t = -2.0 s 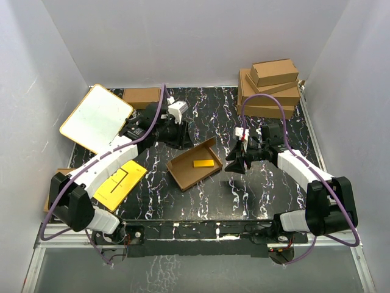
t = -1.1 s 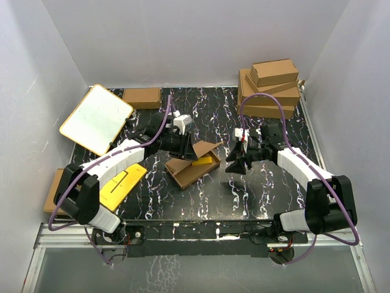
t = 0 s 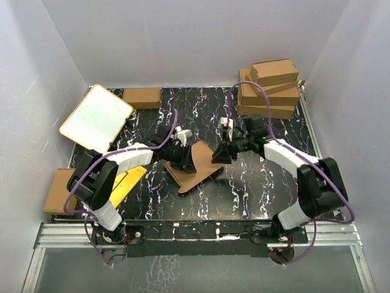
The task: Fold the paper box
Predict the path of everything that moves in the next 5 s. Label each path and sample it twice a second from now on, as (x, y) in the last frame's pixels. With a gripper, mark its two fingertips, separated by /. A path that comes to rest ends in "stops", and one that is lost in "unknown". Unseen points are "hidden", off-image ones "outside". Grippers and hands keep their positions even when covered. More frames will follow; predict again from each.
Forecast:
robot's left gripper: (192, 171)/(196, 172) (192, 173)/(196, 173) (190, 170)/(195, 170) (172, 169)/(185, 168) (168, 176)/(181, 171) (167, 180)/(180, 173) (170, 179)/(181, 171) (171, 178)/(181, 168) (175, 173)/(182, 165) (177, 170)/(181, 165) (178, 167)/(181, 163)
robot's right gripper: (211, 161)/(212, 156) (208, 165)/(209, 163) (209, 165)/(210, 162) (213, 156)/(216, 152) (215, 156)/(217, 155) (217, 156)/(218, 156) (218, 156)/(219, 156) (219, 156)/(219, 156) (219, 155)/(220, 156) (219, 155)/(220, 156) (220, 155)/(223, 155)

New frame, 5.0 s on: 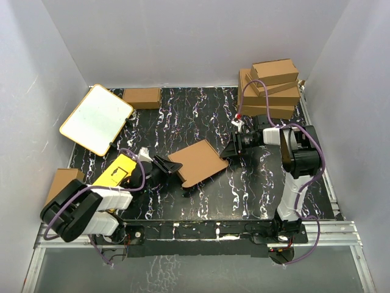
brown cardboard box: (197, 164) (196, 160) (196, 155) (196, 156) (197, 154) (200, 153) (205, 153) (211, 153) (212, 160) (214, 167) (215, 169)
robot's left gripper: (178, 168)/(181, 164) (176, 164)/(179, 158) (179, 162)/(180, 156) (181, 160)/(182, 154) (183, 159)/(183, 152) (183, 159)/(184, 145) (179, 159)/(179, 141) (169, 161)/(179, 154) (172, 171)/(182, 163) (175, 175)/(185, 164) (180, 172)/(190, 162)
robot's right gripper: (220, 155)/(223, 155) (229, 149)/(233, 133) (215, 169)/(212, 146) (208, 174)/(204, 154) (205, 166)/(203, 153) (205, 160)/(204, 151) (206, 154)/(208, 145) (215, 142)/(217, 137) (213, 152)/(215, 152) (217, 158)/(226, 155) (234, 148)/(235, 146)

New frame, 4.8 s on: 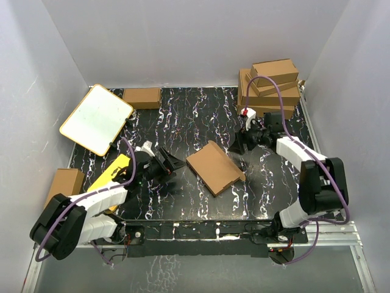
brown cardboard box: (215, 168) (214, 170) (211, 172) (203, 176) (197, 180) stops
robot's left gripper: (176, 173)/(186, 163) (184, 173)/(195, 165) (184, 170)/(196, 163) (177, 168)/(191, 162) (174, 157)/(190, 153) (168, 168)/(183, 164) (174, 179)/(187, 174) (175, 180)/(186, 176) (176, 180)/(186, 176) stops
robot's right gripper: (229, 149)/(237, 142) (234, 161)/(234, 160) (225, 170)/(226, 169) (213, 185)/(212, 183) (216, 180)/(216, 175) (219, 173)/(222, 171) (216, 172)/(220, 174) (213, 172)/(219, 175) stops

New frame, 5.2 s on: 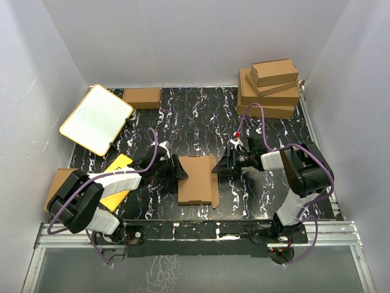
robot's left gripper: (179, 179)/(188, 176) (180, 178)/(188, 176) (180, 178)/(188, 175) (182, 177)/(190, 174) (183, 176)/(191, 173) (183, 175)/(191, 172) (183, 175)/(191, 172) (185, 173)/(193, 171) stops

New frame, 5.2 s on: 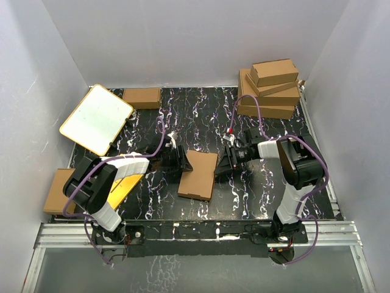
brown cardboard box: (198, 175) (199, 174) (199, 172) (198, 171) (198, 171) (198, 170) stops
robot's left gripper: (185, 171)/(193, 169) (186, 169)/(194, 167) (185, 166)/(194, 164) (180, 161)/(192, 158) (183, 154)/(194, 151) (188, 155)/(194, 154) (188, 154)/(196, 152) (174, 142)/(186, 139) (161, 156)/(176, 153) (166, 171)/(177, 167) (169, 175)/(179, 170)
robot's right gripper: (213, 172)/(215, 173) (213, 171)/(215, 173) (213, 172)/(216, 174) (217, 169)/(220, 170) (217, 164)/(220, 166) (213, 164)/(215, 165) (212, 162)/(215, 164) (218, 162)/(221, 162) (224, 159)/(226, 152) (228, 190)/(223, 169) (220, 197)/(215, 186)

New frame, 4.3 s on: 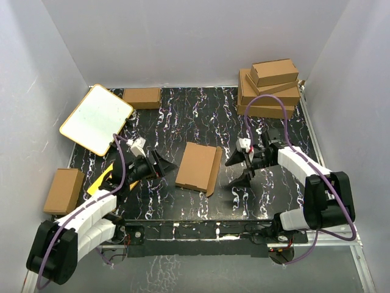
robot's left gripper: (165, 168)/(176, 165) (168, 175)/(178, 169) (171, 175)/(181, 171) (172, 178)/(182, 173) (172, 177)/(182, 173) (173, 176)/(182, 172) (174, 174)/(183, 170) stops
robot's right gripper: (228, 184)/(225, 165) (224, 199)/(217, 184) (216, 200)/(211, 192) (212, 199)/(208, 193) (211, 196)/(209, 193) (211, 193)/(210, 191) (213, 192)/(212, 189) (213, 193)/(211, 189) (211, 190)/(211, 189) (212, 188)/(212, 187) (213, 187)/(213, 186)

